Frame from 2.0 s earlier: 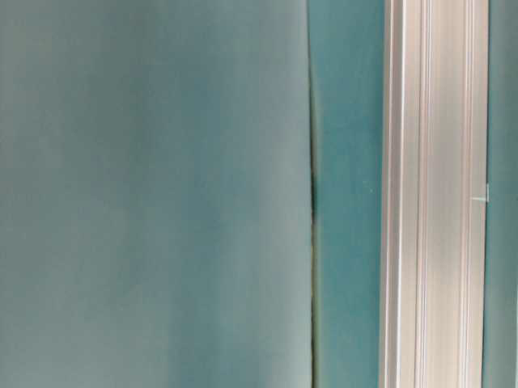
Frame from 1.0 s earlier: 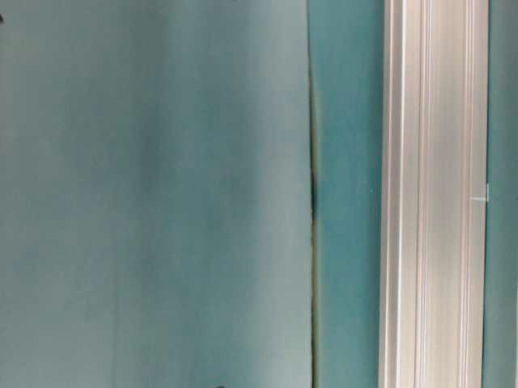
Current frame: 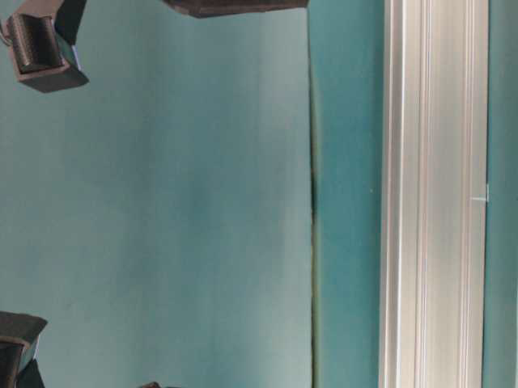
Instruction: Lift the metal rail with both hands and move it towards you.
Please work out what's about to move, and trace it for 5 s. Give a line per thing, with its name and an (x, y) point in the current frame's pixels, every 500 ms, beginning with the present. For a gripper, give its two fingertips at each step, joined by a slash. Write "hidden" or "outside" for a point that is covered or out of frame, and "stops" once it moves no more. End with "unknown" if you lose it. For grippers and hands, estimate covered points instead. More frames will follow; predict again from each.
silver metal rail: (435, 196) (435, 196) (435, 196) (435, 196) (435, 196) (435, 196) (391, 195) (257, 190) (92, 182) hidden hidden
left gripper: outside (294, 386)/(320, 386) (350, 377)/(388, 386) (395, 370)/(447, 386) (425, 366)/(490, 386) (439, 370)/(484, 382) (395, 373)/(437, 385) (266, 378)/(303, 386) (112, 378)/(146, 386) outside outside
right gripper: (308, 1)/(336, 0) (316, 8)/(346, 0) (361, 8)/(400, 0) (399, 6)/(450, 0) (428, 4)/(489, 0) (440, 0)/(484, 0) (399, 0)/(441, 0) (342, 0)/(380, 0) outside outside outside

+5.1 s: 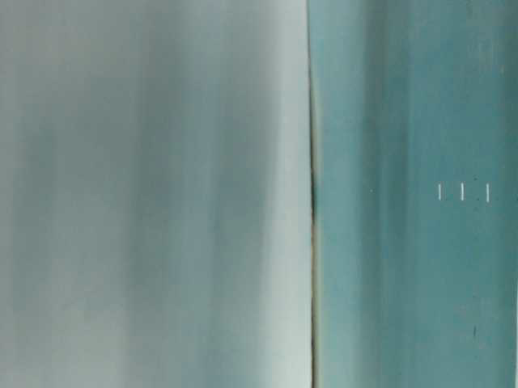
silver metal rail: hidden (2, 181) (130, 180) (290, 180) (394, 188) (442, 194) (459, 196) stops
left gripper: outside outside outside (324, 367)/(362, 382) (397, 379)/(439, 386) (442, 386)/(487, 386) (458, 386)/(506, 386) (463, 385)/(510, 386) (461, 384)/(510, 386) (445, 370)/(516, 386) (409, 384)/(465, 386)
right gripper: outside outside outside outside outside outside (457, 0)/(506, 0) (461, 0)/(510, 0) (459, 0)/(510, 0) (449, 0)/(516, 0) (409, 3)/(465, 0)

